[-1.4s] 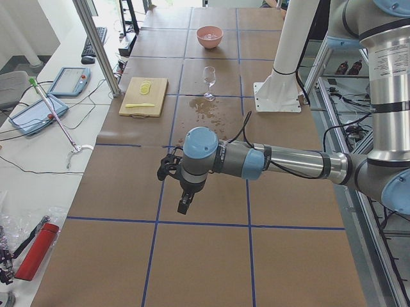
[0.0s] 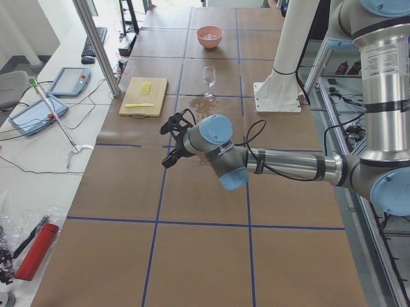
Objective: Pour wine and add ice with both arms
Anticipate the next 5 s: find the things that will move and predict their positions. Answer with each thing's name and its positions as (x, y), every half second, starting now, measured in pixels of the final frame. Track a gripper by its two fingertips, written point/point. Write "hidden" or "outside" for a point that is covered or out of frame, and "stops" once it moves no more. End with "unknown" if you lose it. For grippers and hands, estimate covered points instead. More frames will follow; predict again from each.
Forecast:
robot's left gripper: (166, 158)/(180, 142) (175, 136)/(185, 120) (187, 135)/(194, 120) (197, 139)/(202, 124) (202, 144)/(207, 130) (205, 146)/(209, 132) (207, 150)/(211, 136) (208, 150)/(211, 140) stops

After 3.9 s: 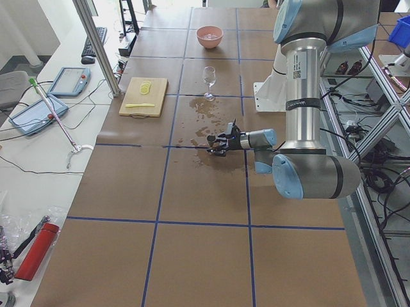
steel jigger: (211, 145) (211, 145) (211, 145) (211, 145) (211, 145) (211, 145) (210, 144) (209, 143) (210, 138) (212, 129) (212, 115)
robot's left gripper: (207, 150)/(210, 142) (208, 150)/(210, 143) (209, 150)/(211, 143) (209, 149)/(211, 143) (209, 149)/(210, 143) (208, 150)/(210, 143) (209, 147)/(209, 144) (208, 146)/(209, 143) (208, 141)/(209, 138) (209, 129)/(211, 127) (217, 110)/(219, 108)

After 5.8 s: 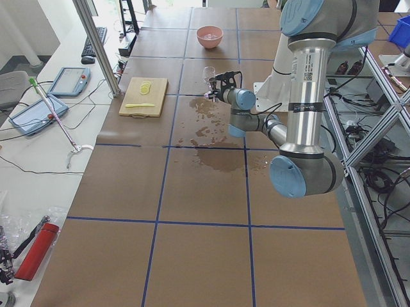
steel jigger: (213, 90) (212, 84) (211, 78) (210, 75) stops
robot's left gripper: (211, 90)/(214, 89) (210, 82)/(213, 81) (208, 78)/(211, 77) (208, 76)/(212, 76) (209, 76)/(212, 76) (209, 78)/(212, 77) stops

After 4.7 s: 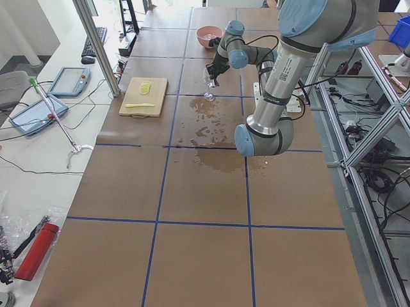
steel jigger: (212, 75) (213, 74) (214, 74) (214, 74) (214, 74) (213, 74) (213, 73) (213, 73) (208, 72) (203, 71) (200, 78)
robot's left gripper: (211, 79)/(214, 79) (212, 78)/(215, 77) (213, 77)/(216, 76) (212, 76)/(215, 76) (212, 74)/(215, 74) (211, 76)/(214, 76) (211, 75)/(214, 75) (211, 74)/(214, 74) (211, 73)/(214, 73) (205, 69)/(208, 69) (193, 72)/(196, 73)

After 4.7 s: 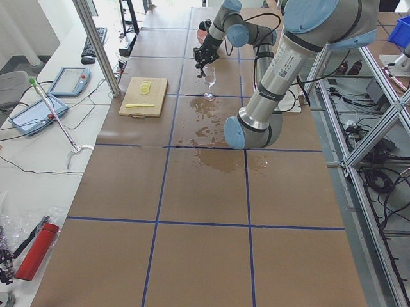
steel jigger: (201, 70) (200, 85) (199, 99) (198, 114) (198, 130) (200, 138) (202, 141) (205, 144) stops
robot's left gripper: (197, 69)/(201, 70) (194, 77)/(197, 78) (198, 97)/(201, 97) (189, 124)/(192, 122) (195, 138)/(197, 135) (199, 144)/(200, 141) (201, 145)/(202, 142) (204, 147)/(205, 143) stops

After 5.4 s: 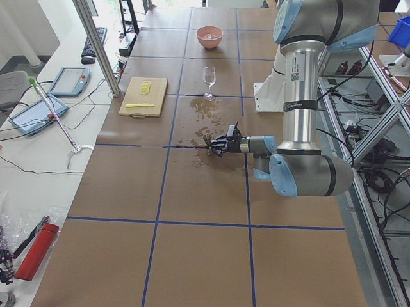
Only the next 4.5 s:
robot's left gripper: (206, 147)/(207, 144) (206, 147)/(207, 144) (207, 147)/(208, 144) (207, 148)/(208, 144) (206, 148)/(209, 143) (206, 150)/(211, 137) (205, 147)/(209, 133) (204, 139)/(210, 125) (200, 131)/(207, 118) (179, 128)/(188, 119)

